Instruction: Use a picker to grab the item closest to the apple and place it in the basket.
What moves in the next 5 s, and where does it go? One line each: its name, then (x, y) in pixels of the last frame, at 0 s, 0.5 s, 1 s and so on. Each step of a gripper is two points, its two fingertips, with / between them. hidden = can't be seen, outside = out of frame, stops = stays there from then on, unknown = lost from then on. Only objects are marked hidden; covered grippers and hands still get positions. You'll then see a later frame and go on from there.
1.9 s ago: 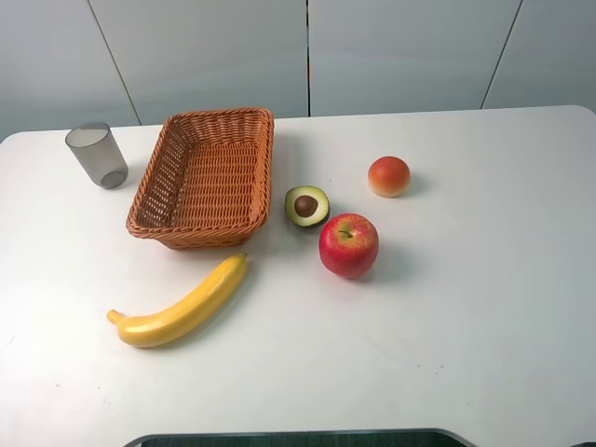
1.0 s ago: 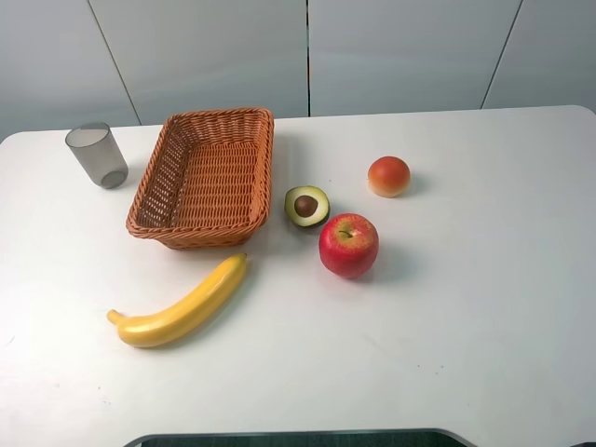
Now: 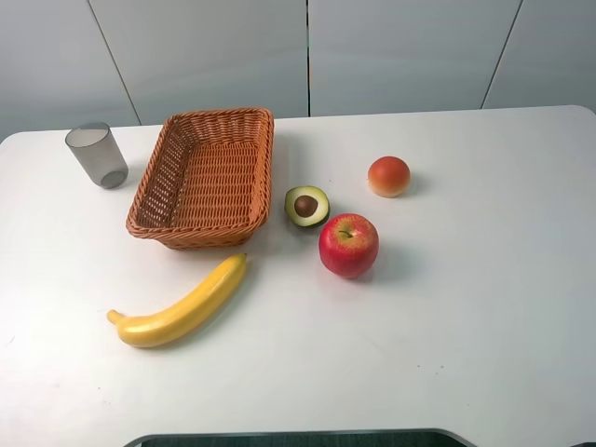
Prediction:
avocado half: (306, 207) (306, 207) (306, 207) (306, 207) (306, 207) (306, 207) (306, 207) (306, 207) (310, 205) (311, 205) (316, 189)
black robot gripper: outside (408, 146)/(401, 133) (347, 186)/(347, 178) (302, 217)/(307, 208) (297, 221)/(307, 204) (292, 226)/(306, 199) (296, 226)/(313, 192) (299, 236)/(317, 195) (303, 228)/(317, 195) (304, 226)/(317, 195) (307, 212)/(322, 179)

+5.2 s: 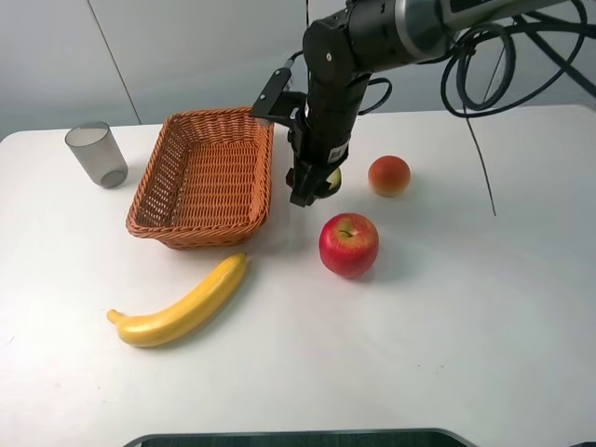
avocado half: (319, 179) (301, 149) (239, 140) (212, 160) (213, 177) (214, 183) (215, 191) stops
black robot gripper: (309, 203)/(325, 169) (280, 175)/(311, 141) (217, 162)/(253, 132) (193, 175)/(230, 151) (194, 193)/(232, 168) (187, 193)/(241, 160) (194, 176)/(260, 138) (285, 165)/(355, 138) (447, 186)/(535, 177) (593, 186)/(594, 183) outside

